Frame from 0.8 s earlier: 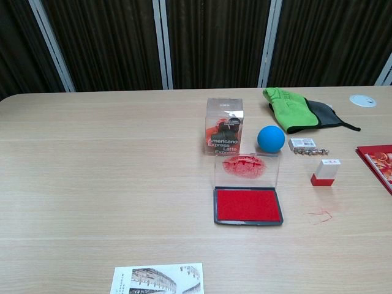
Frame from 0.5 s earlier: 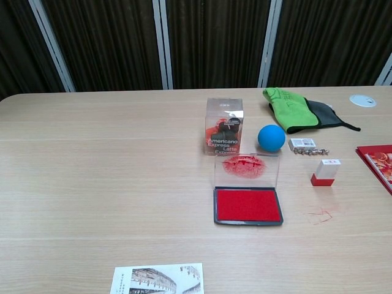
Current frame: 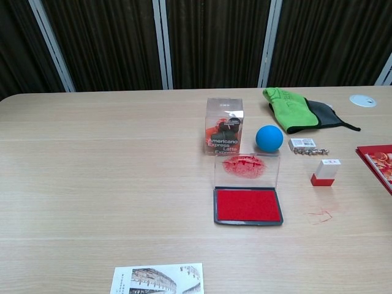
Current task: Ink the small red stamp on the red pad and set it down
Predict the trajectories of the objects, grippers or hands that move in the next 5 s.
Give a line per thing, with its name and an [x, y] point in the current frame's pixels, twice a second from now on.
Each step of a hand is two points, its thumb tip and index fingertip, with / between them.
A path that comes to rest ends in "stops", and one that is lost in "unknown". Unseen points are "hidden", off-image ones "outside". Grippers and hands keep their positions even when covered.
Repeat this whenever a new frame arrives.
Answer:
small red and white stamp: [325, 173] [325, 173] [325, 173] [325, 173] [325, 173] [326, 172] [323, 158] [301, 161] [274, 178] [263, 190] [260, 198]
five-fingered robot hand: outside [372, 171]/[344, 133] [338, 166]/[322, 141] [328, 172]/[316, 154] [329, 174]/[319, 159] [330, 170]/[324, 159] [329, 155]/[323, 145] [309, 159]/[300, 149] [281, 176]/[273, 167] [268, 188]/[261, 178] [265, 196]/[257, 186]

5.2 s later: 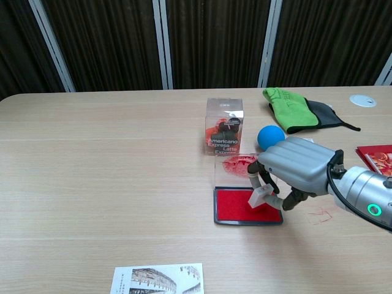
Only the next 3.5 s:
small red and white stamp: [260, 200] [262, 199] [300, 166] [340, 180] [343, 198] [345, 202] [339, 196] [339, 196]
five-fingered robot hand: [265, 198]/[257, 189] [268, 197]/[260, 187] [309, 164]/[301, 154] [348, 178]/[340, 168] [351, 198]/[341, 186] [354, 204]/[336, 186] [352, 187]/[338, 166] [371, 165]/[356, 139]

